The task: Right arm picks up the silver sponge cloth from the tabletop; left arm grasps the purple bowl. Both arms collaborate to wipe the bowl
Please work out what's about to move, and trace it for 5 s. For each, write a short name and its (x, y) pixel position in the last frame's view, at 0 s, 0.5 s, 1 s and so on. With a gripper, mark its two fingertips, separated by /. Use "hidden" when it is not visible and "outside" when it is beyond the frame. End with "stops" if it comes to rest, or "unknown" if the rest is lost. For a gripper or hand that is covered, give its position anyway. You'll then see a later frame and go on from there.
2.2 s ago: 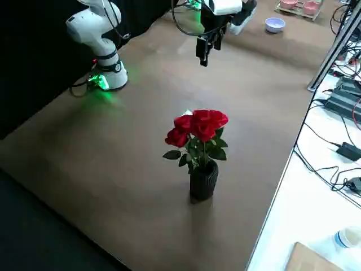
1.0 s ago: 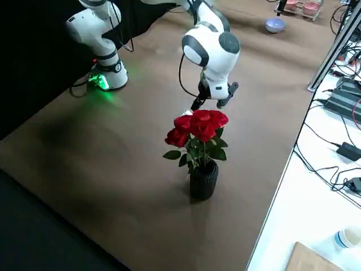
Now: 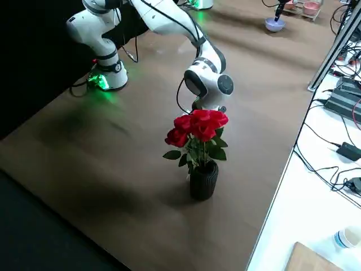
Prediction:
silver sponge cloth: (190, 120) hidden hidden hidden (189, 115) (197, 98) (213, 74) (229, 57) (233, 59) (237, 60) (238, 61)
purple bowl: (275, 25) (273, 26) (272, 28) (263, 36) (249, 49) (243, 57) (241, 62) stops
left gripper: (189, 126)/(199, 113) (190, 124)/(196, 116) (190, 122)/(194, 118) (190, 119)/(192, 117) (188, 116)/(191, 114) (195, 97)/(197, 95) (210, 72)/(212, 70) (227, 57)/(229, 55) (230, 60)/(233, 57) (234, 62)/(236, 60) (235, 62)/(237, 60)
right gripper: (275, 22)/(278, 19) (274, 23)/(276, 20) (273, 24)/(274, 21) (264, 32)/(265, 29) (250, 44)/(251, 42) (245, 53)/(246, 51) (243, 58)/(245, 56) stops

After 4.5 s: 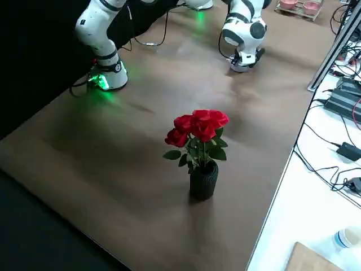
silver sponge cloth: (237, 60) (238, 61) (238, 61) (239, 61) (240, 62) (237, 61) (234, 59) (230, 58) (213, 82) (195, 108) (189, 117)
purple bowl: (240, 64) (240, 64) (240, 63) (240, 63) (240, 63) (240, 63) (240, 64) (240, 64) (253, 53) (266, 41) (278, 26)
left gripper: (234, 63)/(236, 60) (235, 62)/(237, 60) (235, 62)/(238, 60) (236, 62)/(238, 60) (238, 64)/(240, 61) (235, 62)/(237, 60) (232, 61)/(234, 58) (229, 59)/(231, 57) (211, 83)/(213, 81) (192, 109)/(195, 107) (188, 118)/(191, 115)
right gripper: (243, 59)/(244, 56) (243, 59)/(244, 56) (243, 58)/(244, 56) (243, 58)/(244, 56) (243, 58)/(244, 56) (243, 58)/(244, 56) (243, 59)/(244, 56) (243, 59)/(244, 56) (255, 48)/(256, 45) (268, 36)/(269, 34) (280, 21)/(281, 19)

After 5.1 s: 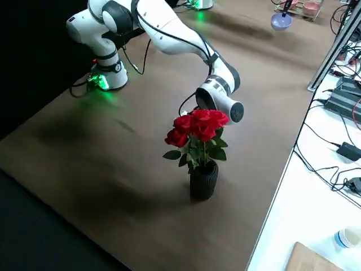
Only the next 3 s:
left gripper: (187, 120)/(191, 117) (202, 109)/(211, 98) (201, 80)/(213, 66) (196, 46)/(209, 31) (195, 38)/(209, 22) stops

